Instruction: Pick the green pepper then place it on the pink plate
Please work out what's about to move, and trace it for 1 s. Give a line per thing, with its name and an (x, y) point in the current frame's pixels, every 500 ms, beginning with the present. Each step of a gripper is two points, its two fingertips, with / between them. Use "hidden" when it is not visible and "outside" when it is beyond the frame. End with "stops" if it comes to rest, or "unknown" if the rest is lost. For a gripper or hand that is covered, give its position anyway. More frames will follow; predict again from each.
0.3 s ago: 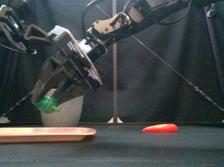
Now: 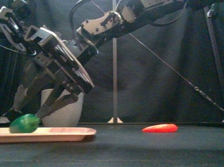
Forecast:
right gripper: (15, 111)/(37, 118) (25, 109)/(49, 116) (59, 60)/(70, 75)

